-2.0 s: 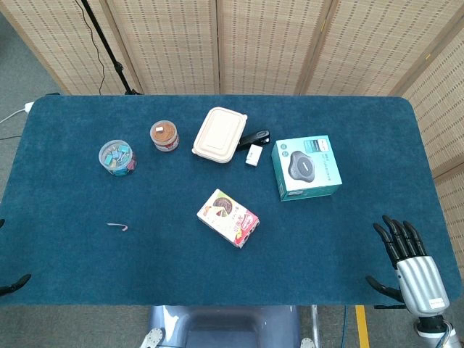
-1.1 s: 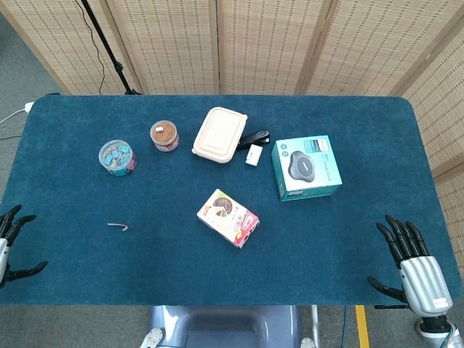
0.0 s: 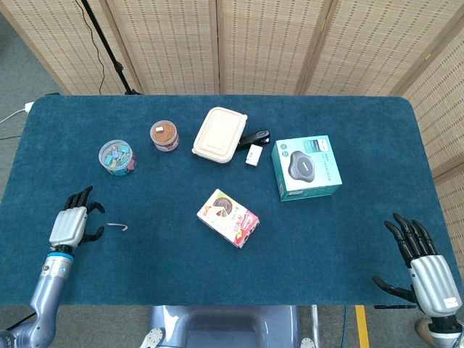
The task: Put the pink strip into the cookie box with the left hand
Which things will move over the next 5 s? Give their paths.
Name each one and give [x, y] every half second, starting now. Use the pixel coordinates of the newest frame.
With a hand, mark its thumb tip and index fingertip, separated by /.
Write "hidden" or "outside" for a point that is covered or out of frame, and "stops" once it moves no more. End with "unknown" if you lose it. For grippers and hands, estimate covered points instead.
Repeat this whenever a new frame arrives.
pink strip: [118, 225] [118, 225] [118, 225] [118, 225] [118, 225] [118, 226] [120, 222] [144, 207] [177, 206] hidden hidden
left robot hand: [103, 227]/[104, 212] [108, 228]/[110, 215] [111, 226]/[112, 217] [114, 225]/[115, 221] [113, 225]/[113, 223] [113, 226]/[113, 223] [114, 221]/[115, 218] [139, 205]/[141, 201] [172, 202]/[175, 197] [195, 204]/[198, 199] [213, 206]/[216, 202]
right robot hand: [373, 276]/[385, 221] [373, 276]/[386, 221] [374, 276]/[387, 221] [374, 276]/[387, 221] [374, 276]/[387, 221] [373, 276]/[386, 221] [375, 277]/[388, 221] [376, 276]/[391, 220] [377, 275]/[393, 219] [379, 275]/[395, 218] [381, 274]/[396, 217]

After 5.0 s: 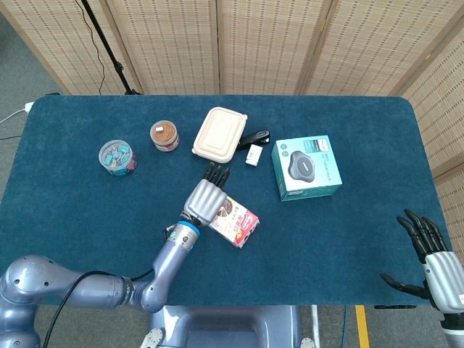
left robot hand: [214, 207]/[218, 202] [219, 209]/[223, 202] [213, 208]/[223, 191] [197, 204]/[217, 167] [139, 198]/[152, 154] [79, 228]/[74, 179] [43, 244]/[23, 195] [27, 249]/[0, 202] stops
right robot hand: [381, 274]/[397, 217] [381, 274]/[398, 216] [379, 274]/[395, 216] [377, 273]/[391, 217] [368, 275]/[373, 220] [337, 278]/[323, 228] [287, 268]/[267, 233] [237, 249]/[218, 233] [229, 235]/[212, 220] [231, 226]/[216, 211] [231, 224]/[216, 208]

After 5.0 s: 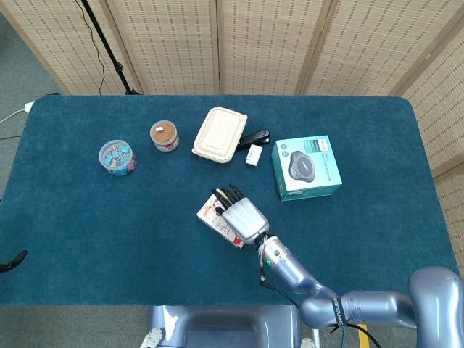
right robot hand: [231, 224]/[216, 208] [230, 225]/[215, 210] [230, 226]/[215, 212] [235, 228]/[221, 214] [237, 231]/[224, 216] [236, 232]/[222, 218] [240, 230]/[226, 215] [237, 232]/[223, 218] [237, 232]/[223, 218] [240, 231]/[227, 216] [236, 238]/[219, 219]

